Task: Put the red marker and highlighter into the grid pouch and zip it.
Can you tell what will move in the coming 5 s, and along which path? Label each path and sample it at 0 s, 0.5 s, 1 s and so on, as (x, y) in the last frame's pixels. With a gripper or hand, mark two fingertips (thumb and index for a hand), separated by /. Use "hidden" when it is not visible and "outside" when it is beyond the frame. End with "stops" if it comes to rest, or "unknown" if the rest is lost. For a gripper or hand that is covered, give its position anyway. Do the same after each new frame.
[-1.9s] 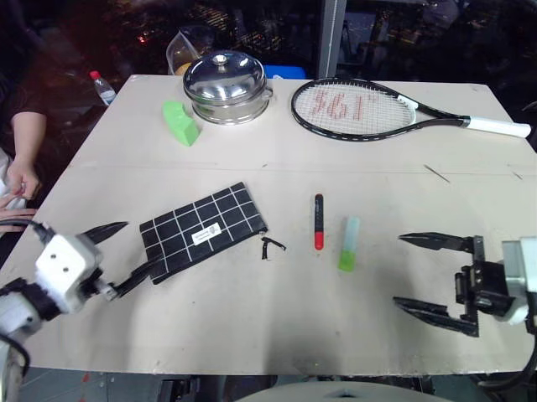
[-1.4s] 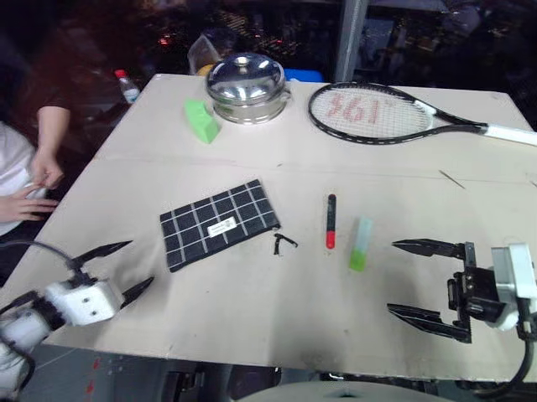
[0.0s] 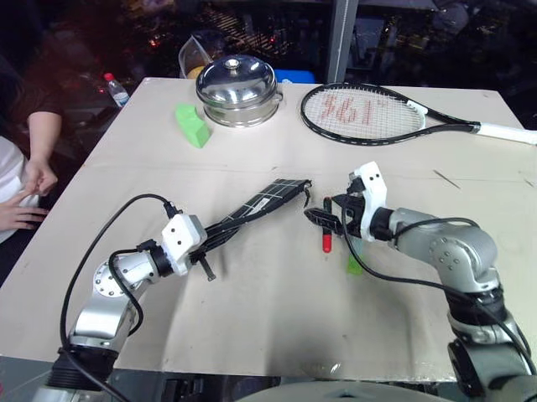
black grid pouch: (254, 206) (265, 208) (277, 201) (285, 203) (313, 200) (314, 195) (311, 197) (301, 190) (289, 191) (280, 186) (270, 181)
red and black marker: (326, 224) (326, 224) (326, 224) (326, 224) (326, 224) (326, 224) (326, 224) (326, 224) (326, 224) (332, 222) (338, 220)
left gripper: (238, 221)/(240, 226) (247, 225)/(249, 230) (253, 212)/(255, 217) (261, 212)/(263, 217) (293, 200)/(294, 205) (290, 202)/(291, 207) (286, 205)/(287, 210) (279, 202)/(281, 207) (271, 201)/(273, 206) (260, 198)/(261, 203) (248, 194)/(250, 199)
right gripper: (331, 198)/(304, 212) (317, 193)/(309, 200) (302, 205)/(300, 210) (297, 217)/(295, 221) (282, 215)/(280, 220) (309, 195)/(310, 201) (326, 189)/(330, 196) (306, 178)/(298, 209) (300, 168)/(292, 210) (309, 188)/(310, 217) (319, 209)/(328, 224)
hand on the left: (31, 191)/(49, 212) (26, 191)/(47, 211) (10, 191)/(33, 205) (8, 191)/(27, 202) (8, 192)/(26, 205) (12, 188)/(28, 205) (14, 186)/(27, 206) (11, 187)/(23, 201) (12, 187)/(24, 199) stops
hand on the right: (29, 190)/(40, 193) (22, 189)/(33, 191) (10, 188)/(19, 192) (10, 188)/(20, 191) (10, 188)/(20, 192) (13, 186)/(23, 188) (12, 185)/(21, 187) (14, 187)/(24, 188) (15, 187)/(24, 189) (15, 186)/(22, 190) (15, 186)/(19, 191)

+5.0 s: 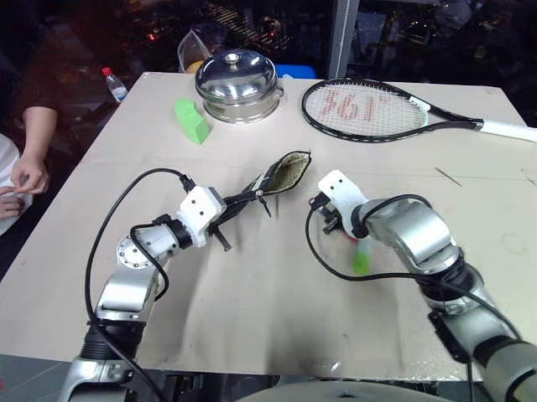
black grid pouch: (270, 181) (274, 185) (280, 189) (286, 193) (287, 199) (291, 198) (300, 195) (307, 196) (307, 201) (306, 206) (303, 212)
red and black marker: (338, 220) (320, 194) (304, 196) (288, 197) (285, 199) (285, 202) hidden hidden hidden hidden hidden
green highlighter: (363, 247) (362, 245) (360, 245) (357, 245) (356, 245) (353, 237) (324, 195) (324, 197) (326, 203) (329, 209) (324, 209)
left gripper: (248, 194)/(250, 199) (252, 197)/(253, 202) (257, 198)/(258, 204) (262, 200)/(263, 206) (261, 208)/(262, 214) (266, 210)/(267, 216) (275, 206)/(276, 212) (277, 208)/(278, 214) (282, 210)/(283, 216) (288, 212)/(289, 218) (282, 217)/(284, 223)
right gripper: (319, 209)/(328, 224) (330, 192)/(340, 211) (341, 200)/(353, 226) (352, 209)/(367, 242) (345, 236)/(367, 250) (345, 232)/(357, 244) (317, 185)/(319, 207) (316, 189)/(323, 206) (317, 194)/(323, 211) (317, 201)/(321, 217) (308, 199)/(315, 220)
hand on the left: (15, 188)/(23, 201) (11, 192)/(20, 205) (9, 195)/(19, 208) (8, 199)/(18, 211) (5, 204)/(14, 216) (5, 205)/(15, 217) (7, 199)/(17, 211) (6, 200)/(17, 212) (6, 200)/(17, 212) (6, 200)/(17, 212) (9, 196)/(19, 209)
hand on the right: (15, 186)/(19, 191) (13, 188)/(16, 194) (13, 191)/(14, 196) (13, 193)/(13, 199) (8, 197)/(8, 204) (10, 197)/(8, 204) (12, 193)/(12, 199) stops

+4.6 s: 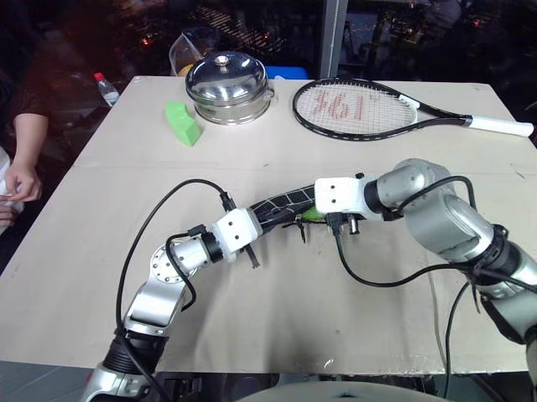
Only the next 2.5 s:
black grid pouch: (305, 207) (303, 214) (300, 187) (300, 193) (303, 197) (304, 201)
green highlighter: (327, 209) (323, 209) (320, 178) hidden hidden hidden
left gripper: (288, 212)/(289, 218) (281, 219)/(283, 224) (275, 198)/(278, 203) (278, 201)/(280, 207) (278, 204)/(281, 210) (278, 206)/(280, 212)
right gripper: (314, 201)/(318, 217) (307, 199)/(315, 220) (336, 197)/(327, 228) (303, 193)/(301, 205) (314, 190)/(314, 195) (362, 191)/(364, 196)
hand on the left: (6, 200)/(17, 212) (10, 195)/(19, 209) (7, 199)/(18, 211) (7, 198)/(18, 210) (10, 194)/(20, 207) (14, 192)/(23, 206)

